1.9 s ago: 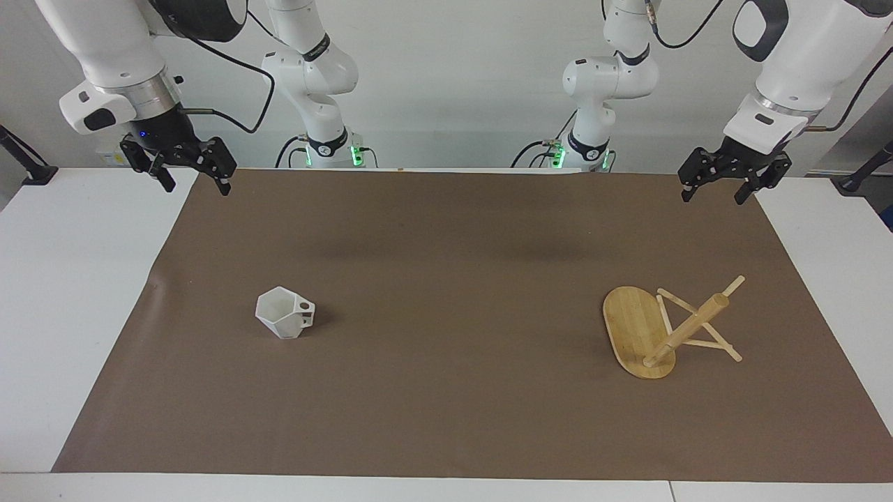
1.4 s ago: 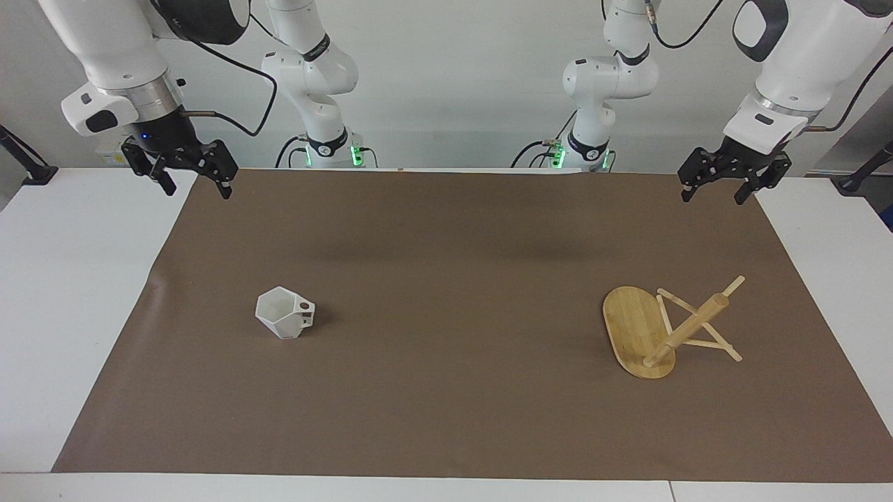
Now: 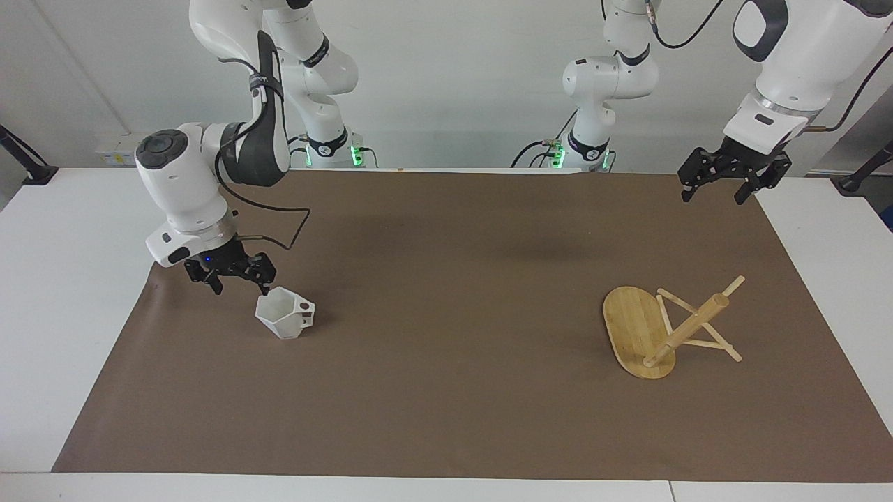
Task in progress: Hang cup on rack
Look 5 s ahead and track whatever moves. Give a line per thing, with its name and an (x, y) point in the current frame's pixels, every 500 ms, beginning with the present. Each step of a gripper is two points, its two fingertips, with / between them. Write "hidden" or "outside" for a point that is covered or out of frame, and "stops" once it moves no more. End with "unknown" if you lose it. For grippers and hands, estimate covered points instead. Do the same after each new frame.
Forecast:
white faceted cup: (285, 312) (285, 312) (285, 312) (285, 312) (283, 314) (288, 307) (325, 275) (388, 229) (459, 193) (514, 167) (516, 185)
robot's left gripper: (689, 197)/(738, 199) (689, 197)/(738, 199) (689, 197)/(738, 199) (687, 196)/(737, 198) (686, 195)/(736, 197) (687, 195)/(737, 196) (692, 194)/(741, 195) (688, 189)/(738, 195) (659, 181)/(702, 205) (632, 175)/(661, 210) (603, 169)/(621, 209)
robot's right gripper: (221, 292)/(265, 292) (230, 306)/(272, 306) (237, 307)/(276, 310) (244, 309)/(275, 312) (260, 312)/(262, 312) (264, 311)/(265, 311) (298, 281)/(300, 281) (361, 229)/(362, 228) (464, 193)/(465, 192) (487, 175)/(488, 173) (490, 198)/(491, 197)

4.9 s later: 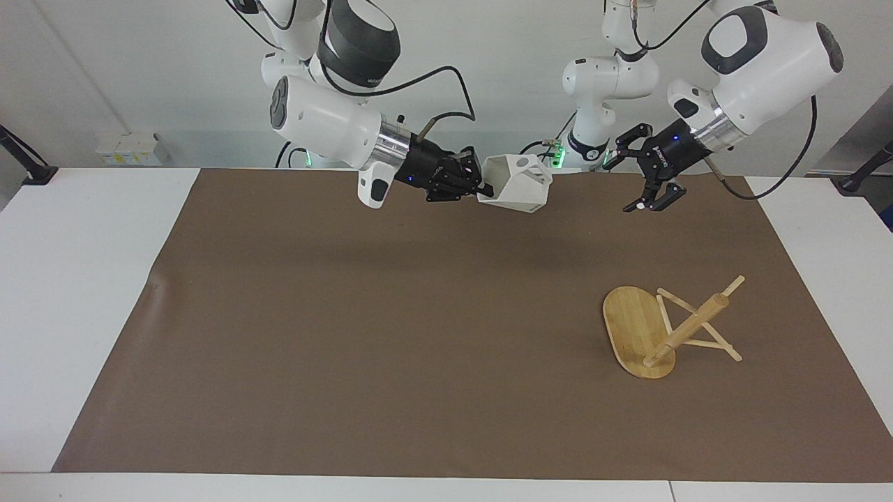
white faceted cup: (515, 183) (521, 195) (530, 190) (532, 190) (532, 190) (532, 191) (532, 190) (532, 192) (551, 217) (574, 246) (592, 263)
robot's left gripper: (607, 169)/(627, 208) (571, 181)/(588, 220) (561, 197)/(577, 238) (549, 192)/(564, 234) (541, 186)/(555, 228) (540, 187)/(551, 219) (540, 187)/(551, 218) (541, 187)/(553, 218) (551, 200)/(567, 230) (579, 231)/(604, 254) (588, 242)/(617, 260)
robot's right gripper: (490, 194)/(491, 193) (497, 205)/(499, 204) (505, 202)/(506, 201) (506, 201)/(507, 201) (507, 200)/(509, 200) (507, 202)/(508, 201) (507, 201)/(509, 200) (495, 208)/(517, 190) (475, 224)/(508, 199) (378, 265)/(422, 249) (264, 253)/(313, 242)

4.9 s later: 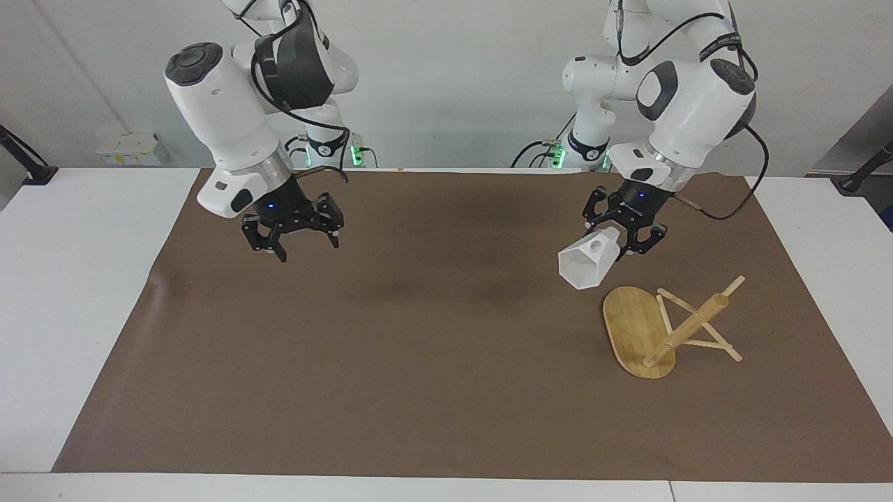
white faceted cup: (589, 259) (599, 272) (625, 288) (635, 300) (645, 305) (650, 306) (657, 309) (662, 310) (659, 317) (666, 321) (666, 324)
robot's left gripper: (588, 239)/(616, 258) (595, 251)/(624, 268) (612, 268)/(643, 279) (618, 280)/(649, 290) (620, 285)/(649, 292) (620, 288)/(645, 292) (632, 292)/(653, 293) (631, 292)/(650, 293) (628, 291)/(653, 291) (627, 290)/(655, 290) (635, 270)/(675, 272)
robot's right gripper: (290, 258)/(338, 245) (242, 235)/(291, 227) (207, 217)/(258, 212) (185, 202)/(236, 202) (173, 189)/(224, 190) stops

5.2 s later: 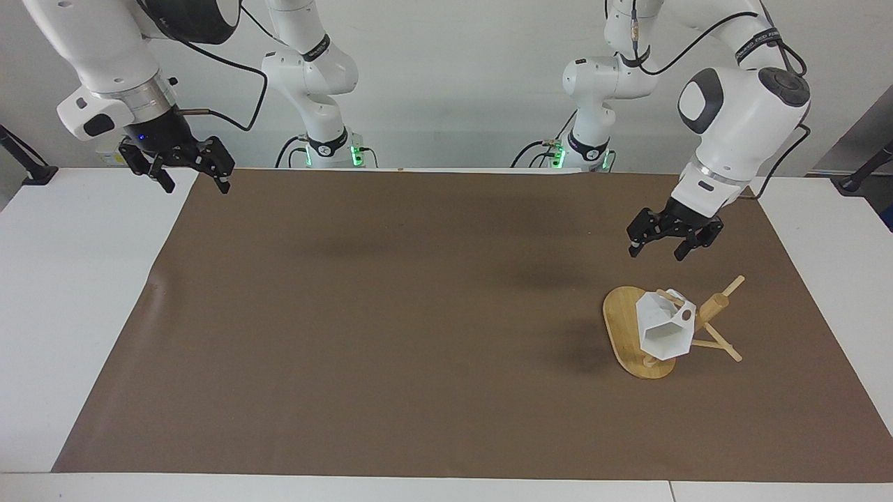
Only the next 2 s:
robot's left gripper: (635, 255)/(677, 258) (641, 219)/(686, 224) (660, 184)/(709, 188) (664, 176)/(714, 181) (665, 176)/(715, 180)

